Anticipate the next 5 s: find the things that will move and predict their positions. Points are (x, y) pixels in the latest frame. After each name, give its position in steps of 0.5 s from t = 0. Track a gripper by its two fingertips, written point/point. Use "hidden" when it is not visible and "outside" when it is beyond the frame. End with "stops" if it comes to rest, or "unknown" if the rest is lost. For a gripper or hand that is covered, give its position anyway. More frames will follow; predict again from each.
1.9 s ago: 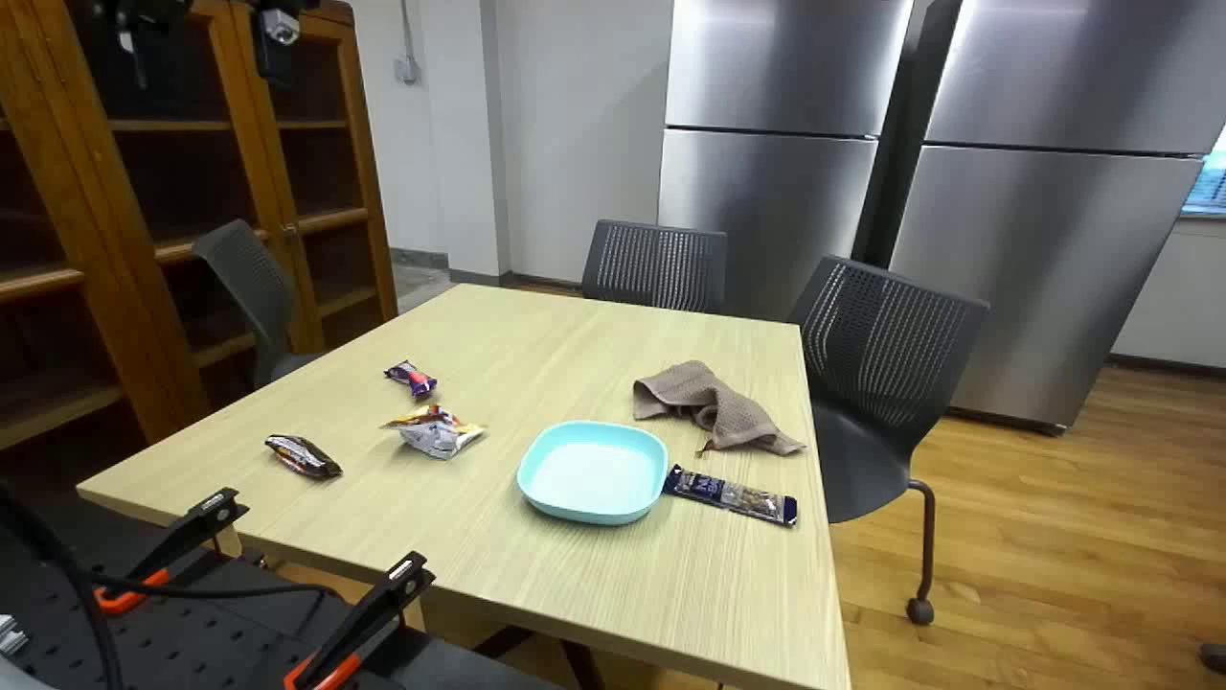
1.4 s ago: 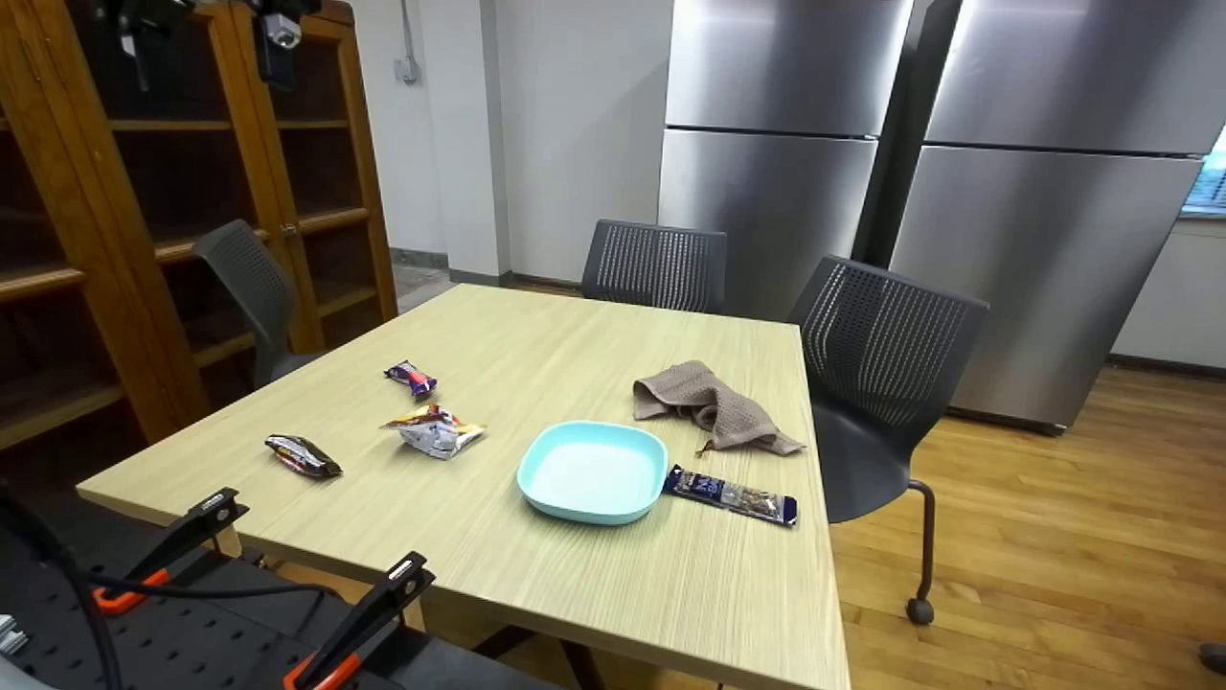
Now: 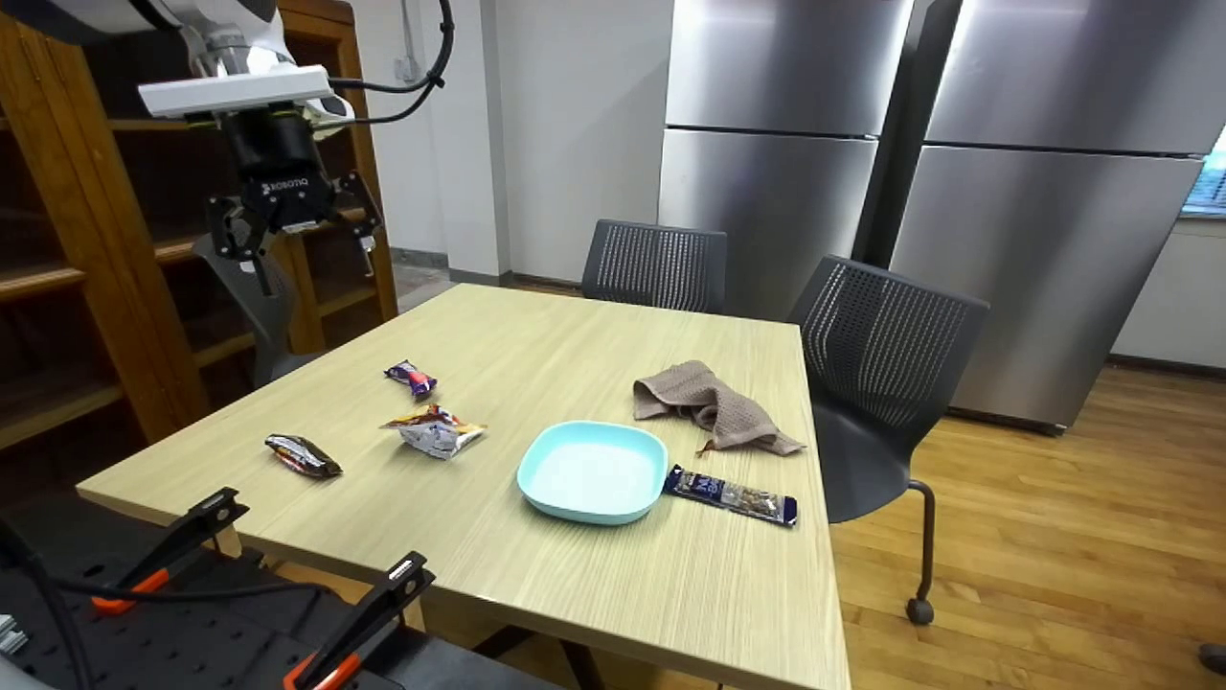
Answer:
dark brown candy bar: (303, 456) (303, 456) (303, 456) (303, 456) (303, 456) (303, 456) (303, 456) (303, 456) (303, 456) (308, 434) (313, 408)
gripper: (368, 274)/(279, 294) (367, 286)/(281, 306) (367, 288)/(280, 308) (346, 322)/(268, 349) (329, 364)/(261, 397) (332, 413)/(264, 446) (332, 433)/(265, 466) (335, 439)/(270, 473) (325, 454)/(287, 474) (313, 459)/(305, 464) (320, 421)/(312, 425)

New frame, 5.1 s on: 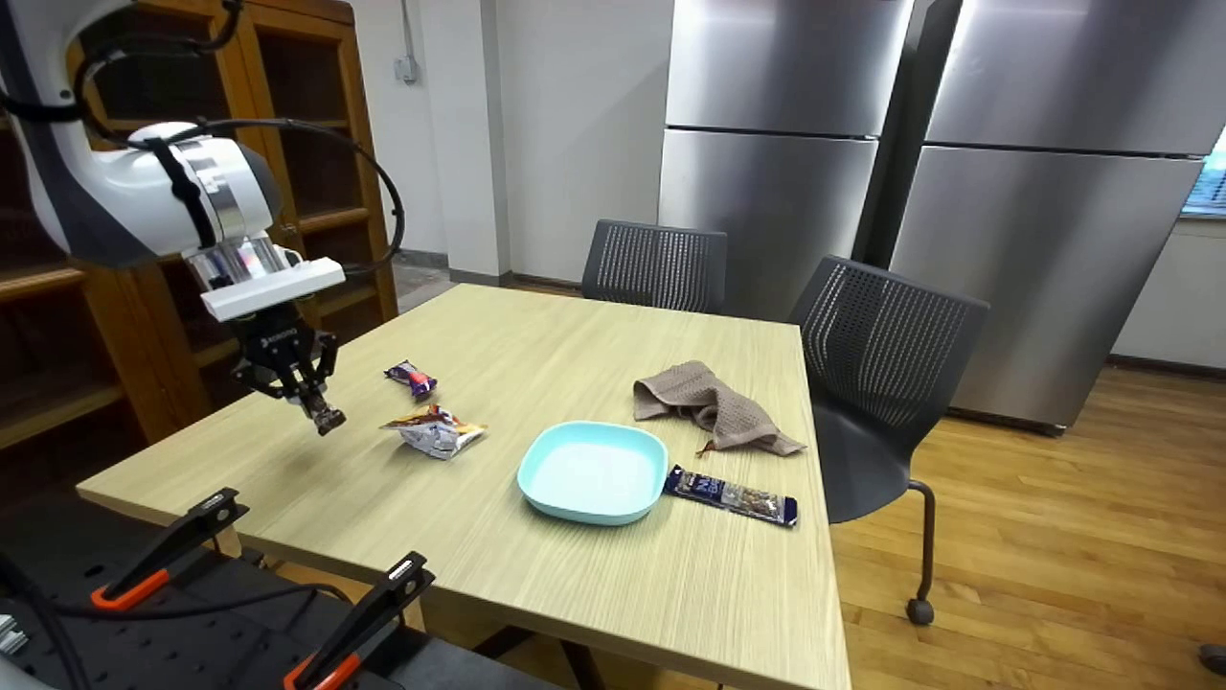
dark brown candy bar: (314, 404) (341, 374) (384, 382) (437, 408) (488, 415) (521, 414) (537, 426) (540, 453) (552, 468) stops
gripper: (322, 412)/(314, 416) (350, 375)/(341, 378) (393, 381)/(383, 383) (454, 414)/(444, 415) (502, 421)/(493, 421) (536, 416)/(528, 415) (552, 431)/(544, 430) (552, 458)/(544, 457) (566, 449)/(528, 444) (547, 385)/(487, 388) (521, 340)/(461, 350)

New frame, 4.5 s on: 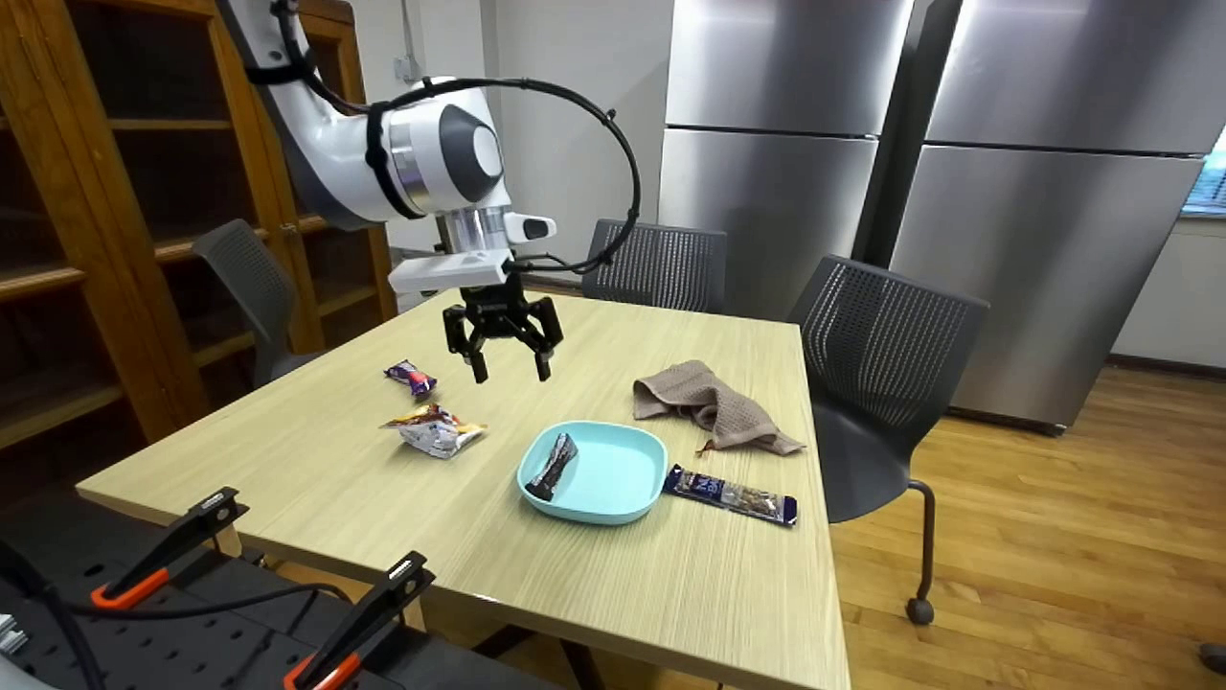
gripper: (544, 379)/(485, 383) (521, 340)/(462, 350) (522, 340)/(462, 350) (514, 338)/(454, 349) (479, 337)/(422, 350) (454, 346)/(400, 363) (442, 356)/(389, 375) (439, 364)/(388, 384) (438, 369)/(389, 388) (434, 378)/(398, 393) (428, 384)/(415, 389)

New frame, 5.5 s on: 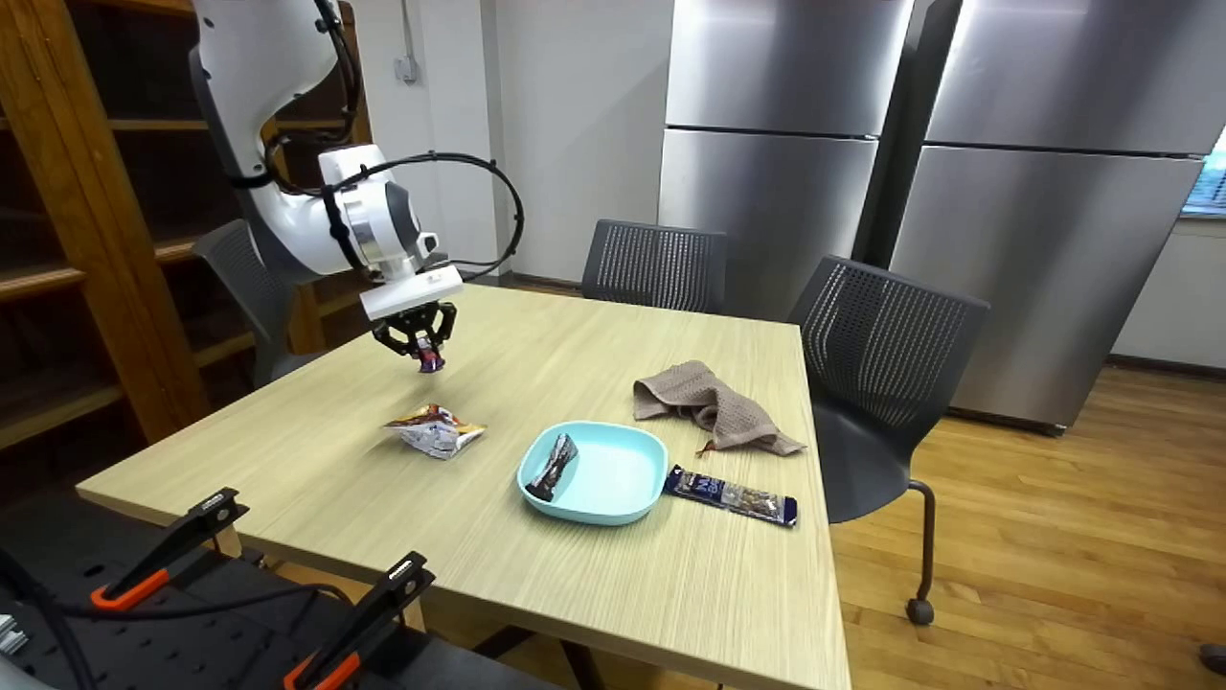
purple and red protein bar: (425, 353) (447, 348) (483, 361) (525, 385) (554, 404) (568, 426) (573, 448) (577, 468) (583, 469) (601, 475) (601, 475)
gripper: (438, 363)/(426, 367) (452, 354)/(440, 358) (497, 371)/(483, 373) (537, 398)/(523, 399) (569, 420)/(554, 419) (583, 435)/(568, 434) (588, 465)/(573, 464) (593, 479)/(577, 477) (597, 478)/(581, 476) (617, 463)/(567, 458) (654, 451)/(593, 439)

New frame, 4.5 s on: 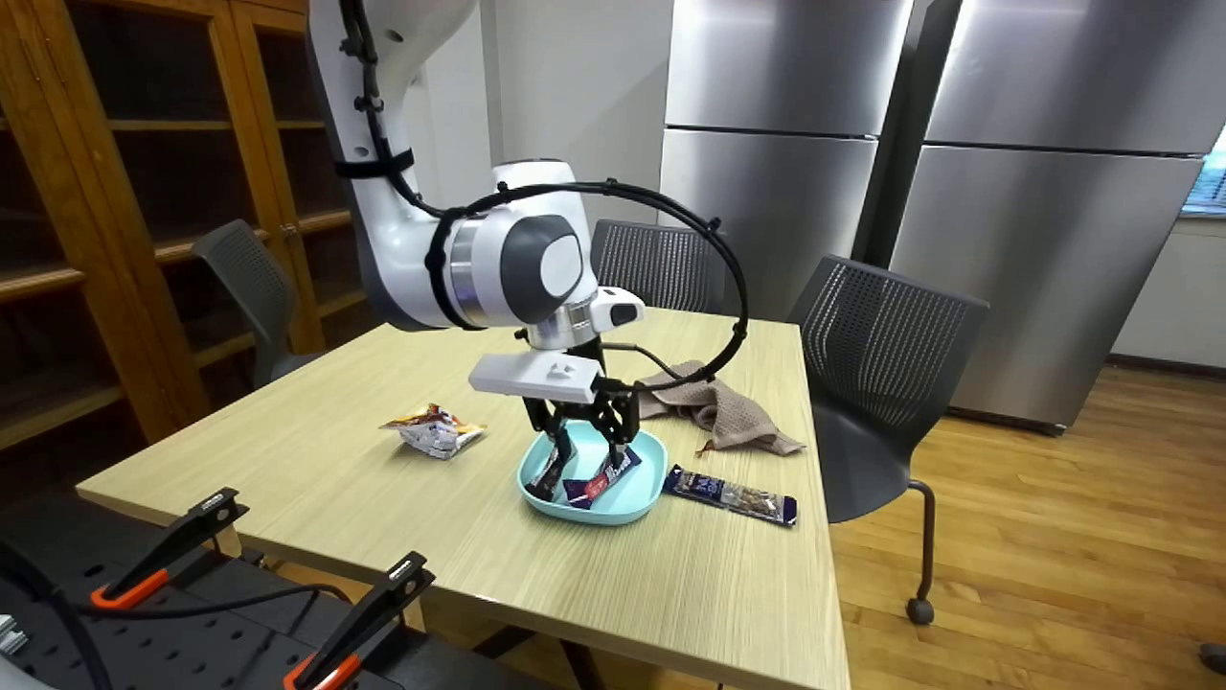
long nut bar in navy wrapper: (730, 496) (730, 496) (730, 496) (730, 496) (730, 496) (730, 496) (730, 496) (730, 496) (730, 487) (727, 480) (715, 466)
gripper: (615, 464)/(567, 460) (651, 451)/(590, 440) (689, 458)/(636, 432) (689, 456)/(637, 430) (684, 457)/(646, 421) (703, 485)/(682, 441) (708, 510)/(701, 465) (709, 516)/(706, 477) (713, 500)/(711, 486) (710, 497)/(708, 483) (711, 480)/(706, 466)

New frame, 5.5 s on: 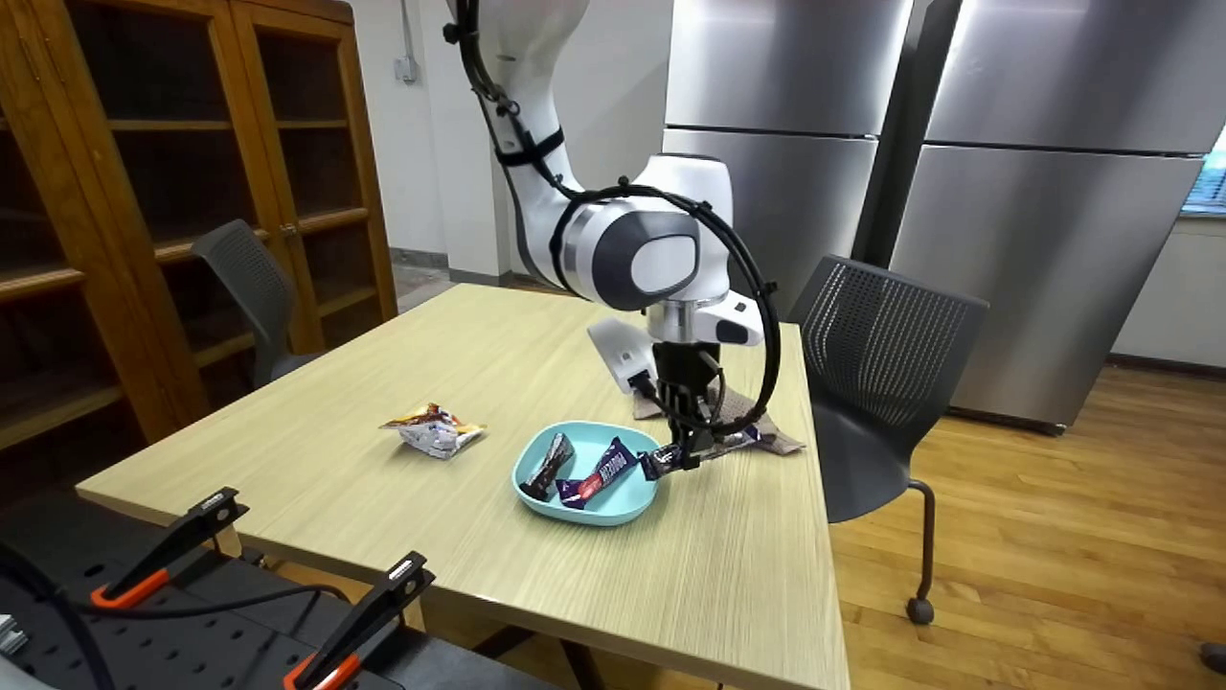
long nut bar in navy wrapper: (699, 448) (666, 455) (633, 461) (618, 469) stops
gripper: (692, 469)/(681, 456) (652, 470)/(639, 460) (633, 479)/(618, 470) (618, 490)/(602, 483) (634, 485)/(598, 470) (651, 475)/(600, 453) (685, 447)/(638, 420) (713, 423)/(669, 395) (712, 423)/(669, 394) (718, 426)/(674, 398) (734, 428)/(690, 401)

